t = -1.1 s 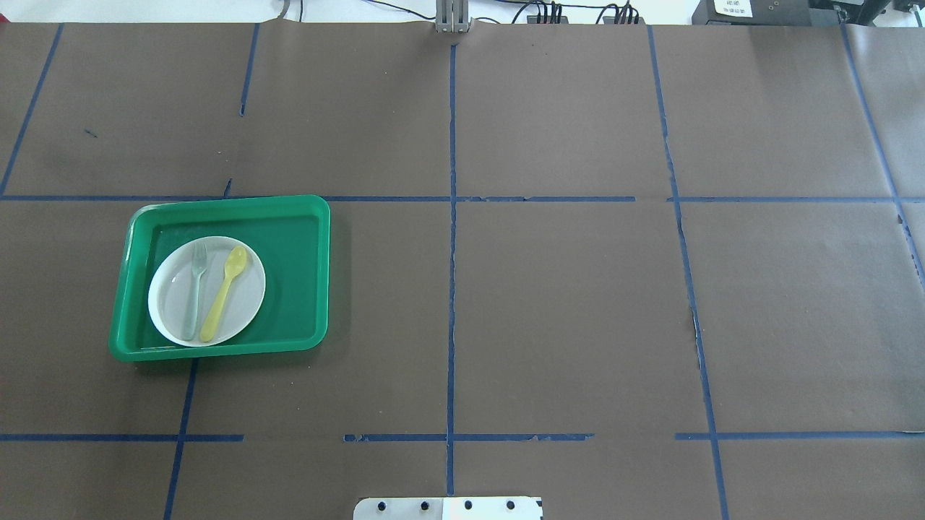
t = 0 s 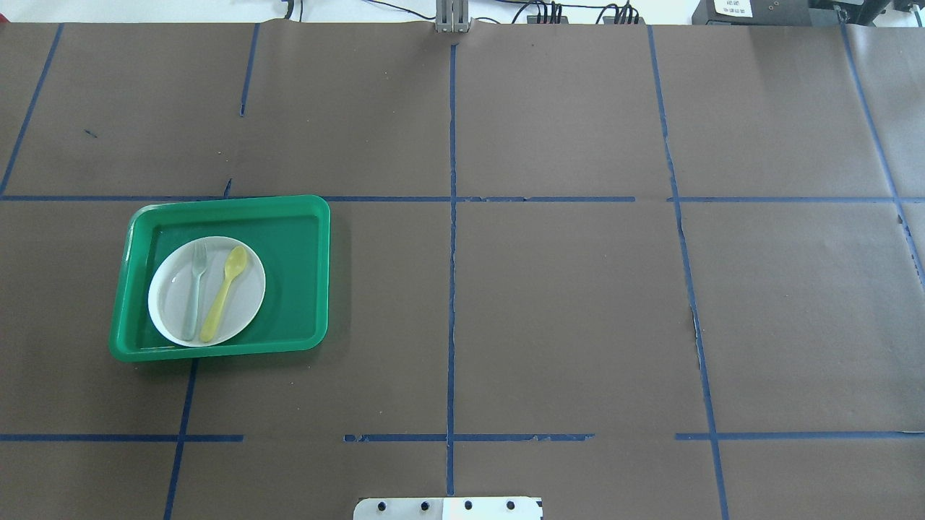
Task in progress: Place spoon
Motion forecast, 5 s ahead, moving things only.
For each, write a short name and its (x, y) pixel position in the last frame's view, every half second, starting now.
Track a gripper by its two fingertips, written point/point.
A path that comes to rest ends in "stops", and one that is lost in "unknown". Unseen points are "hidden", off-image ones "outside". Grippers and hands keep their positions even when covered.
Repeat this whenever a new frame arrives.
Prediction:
yellow plastic spoon: (224, 290) (224, 290) (224, 290) (224, 290) (224, 290) (224, 290) (224, 290) (224, 290) (225, 285) (215, 266) (193, 239)
robot's left gripper: outside outside (102, 230)/(161, 228) (170, 265)/(225, 263) (193, 285)/(242, 282) (203, 292)/(243, 290) (209, 295)/(242, 293) (213, 296)/(239, 295) (224, 294)/(233, 294) (202, 263)/(212, 264) (203, 238)/(213, 238)

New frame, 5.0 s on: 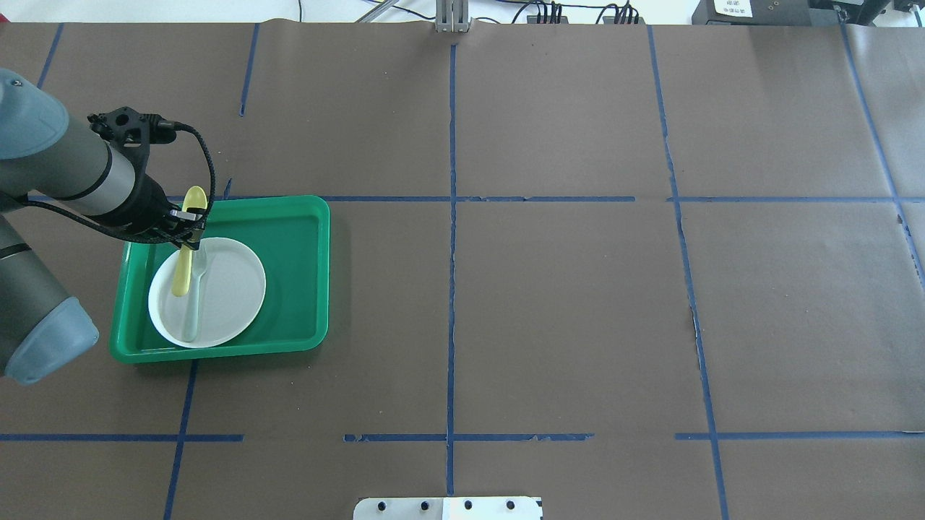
yellow plastic spoon: (188, 238) (264, 247) (289, 265) (290, 273) stops
robot's left gripper: (199, 239)/(209, 239) (268, 254)/(278, 253) (286, 270)/(295, 269) (287, 279)/(296, 278) (274, 277)/(310, 273) (231, 230)/(290, 222) (118, 153)/(179, 161) outside outside outside outside

